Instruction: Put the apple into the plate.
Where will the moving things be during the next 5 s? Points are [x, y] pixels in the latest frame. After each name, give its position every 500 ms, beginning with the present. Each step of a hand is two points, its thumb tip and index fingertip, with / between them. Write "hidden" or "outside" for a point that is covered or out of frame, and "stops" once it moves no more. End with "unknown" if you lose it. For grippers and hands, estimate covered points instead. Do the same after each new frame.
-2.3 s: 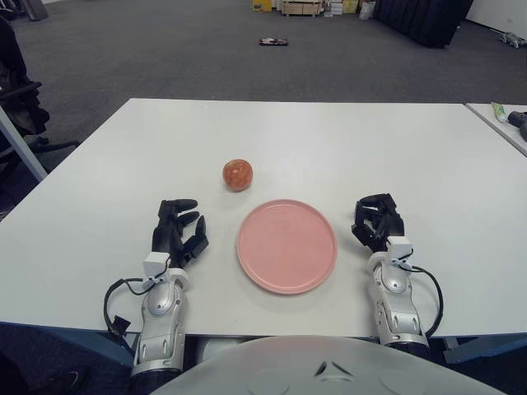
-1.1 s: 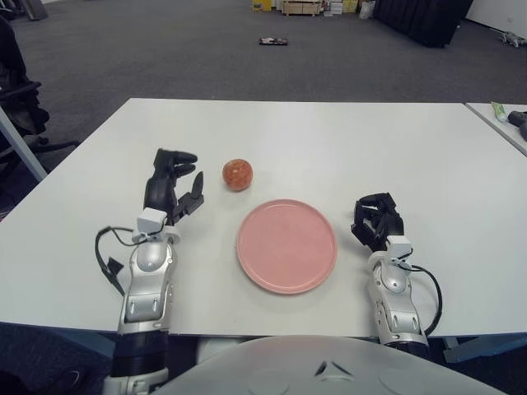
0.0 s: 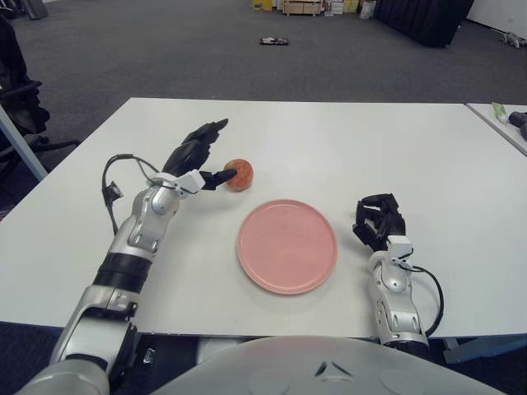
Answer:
red apple: [238, 174] [238, 174] [238, 174] [238, 174] [239, 173] [240, 171] [240, 167] stops
hand on the left: [236, 171]/[227, 119] [239, 184]/[237, 131] [238, 188]/[236, 139] [237, 192]/[235, 147] [240, 190]/[238, 148] [245, 182]/[243, 141] [247, 171]/[248, 126] [247, 172]/[249, 122] [249, 171]/[250, 122] [250, 180]/[248, 134] [248, 181]/[244, 138]

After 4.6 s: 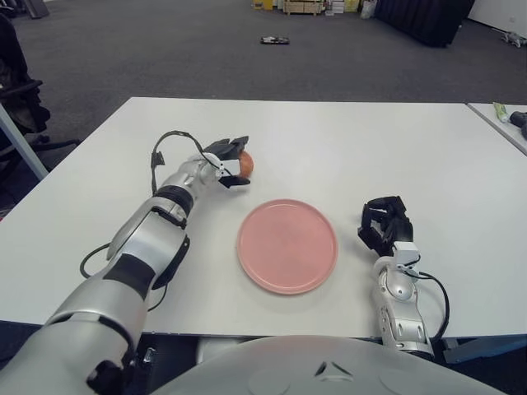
hand on the left: [250, 182]/[248, 137] [247, 181]/[243, 138] [245, 179]/[239, 139] [240, 178]/[236, 143] [233, 177]/[234, 147] [233, 178]/[236, 149] [233, 179]/[239, 150] [237, 180]/[237, 151] [242, 180]/[236, 153] [248, 176]/[236, 153] [249, 169]/[236, 152]
hand on the right: [366, 206]/[369, 203] [370, 209]/[372, 206] [374, 210]/[377, 207] [377, 210]/[380, 207] [378, 210]/[381, 207] stops

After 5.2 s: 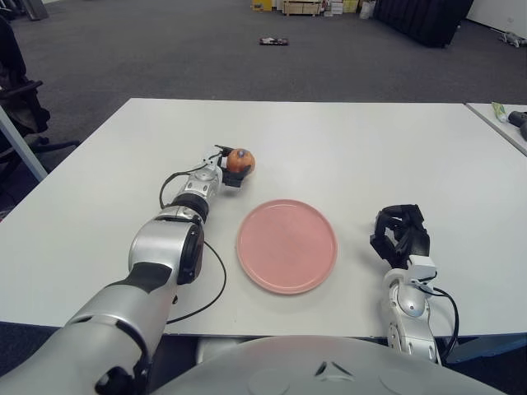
red apple: [240, 163] [241, 163] [244, 161] [254, 162] [268, 167] [283, 172] [294, 212] [292, 246] [291, 252] [291, 247] [292, 241]
hand on the left: [249, 166]/[236, 151] [249, 163]/[237, 151] [251, 160]/[242, 148] [260, 165]/[256, 148] [273, 176]/[274, 151] [285, 187]/[292, 153] [289, 233]/[310, 199] [283, 267]/[312, 239] [279, 270]/[314, 253] [281, 269]/[321, 246] [285, 268]/[328, 235]

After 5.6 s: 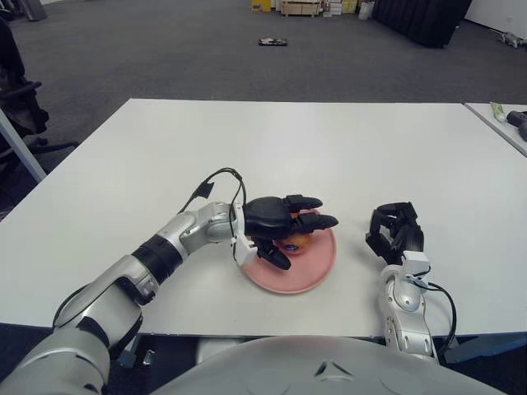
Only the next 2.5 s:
red apple: [293, 235] [287, 233] [283, 238] stops
hand on the left: [289, 267]/[338, 222] [276, 257]/[318, 205] [262, 240]/[292, 178] [240, 214]/[250, 157] [213, 205]/[211, 166] [194, 204]/[197, 181]

